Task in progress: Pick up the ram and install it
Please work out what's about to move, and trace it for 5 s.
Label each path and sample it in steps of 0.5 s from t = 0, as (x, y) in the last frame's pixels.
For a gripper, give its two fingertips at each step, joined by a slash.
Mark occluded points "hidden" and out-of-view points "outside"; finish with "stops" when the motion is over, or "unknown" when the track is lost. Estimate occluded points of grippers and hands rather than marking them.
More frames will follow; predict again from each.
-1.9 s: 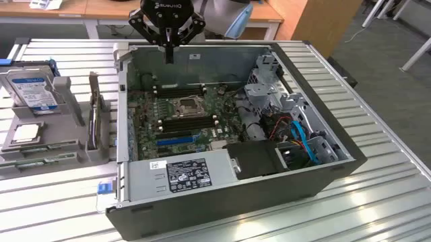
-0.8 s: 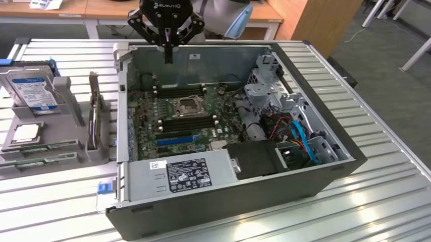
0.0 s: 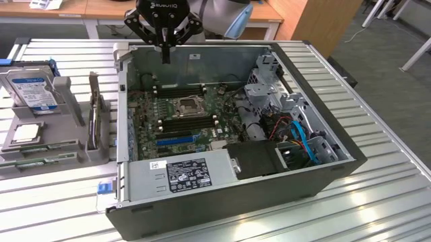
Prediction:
black Robotiq gripper: (164, 63)/(168, 63) (162, 63)/(166, 63) (159, 63)/(163, 63) (157, 63)/(161, 63) (155, 63)/(159, 63) (152, 63)/(156, 63) (149, 63)/(154, 63) (147, 64)/(152, 64) (145, 64)/(150, 64) (144, 64)/(148, 64) (142, 64)/(146, 64)

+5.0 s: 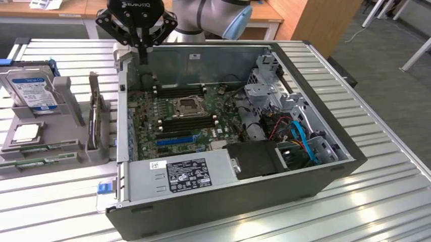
black Robotiq gripper: (142, 64)/(146, 64) (141, 64)/(145, 64) (139, 64)/(143, 64) (137, 64)/(141, 64) (134, 65)/(138, 65) (131, 65)/(135, 65) (128, 65)/(132, 65) (125, 65)/(129, 65) (122, 65)/(126, 65) (118, 65)/(123, 65) (114, 65)/(119, 65)

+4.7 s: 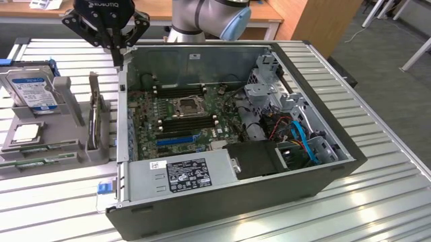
black Robotiq gripper: (116, 65)/(121, 65) (113, 65)/(117, 65) (109, 66)/(113, 66) (105, 66)/(110, 66) (101, 67)/(106, 67) (97, 67)/(103, 67) (93, 67)/(99, 67) (89, 67)/(94, 67) (85, 67)/(90, 67) (80, 67)/(86, 67) (76, 67)/(81, 67)

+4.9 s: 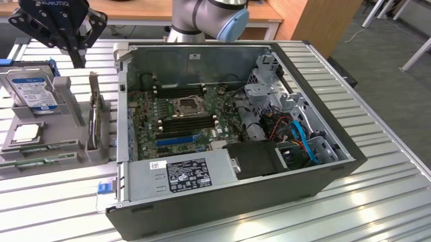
black Robotiq gripper: (77, 67)/(82, 67) (73, 67)/(78, 67) (68, 68)/(74, 68) (64, 68)/(70, 68) (60, 68)/(66, 68) (56, 69)/(62, 69) (51, 69)/(58, 69) (46, 69)/(52, 69) (41, 69)/(47, 69) (36, 70)/(42, 70) (30, 70)/(36, 70)

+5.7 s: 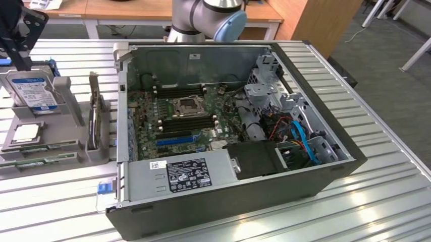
black Robotiq gripper: (22, 71)/(28, 71) (16, 71)/(22, 71) (10, 71)/(17, 71) (4, 71)/(11, 71) (1, 71)/(7, 71) outside outside outside outside outside outside

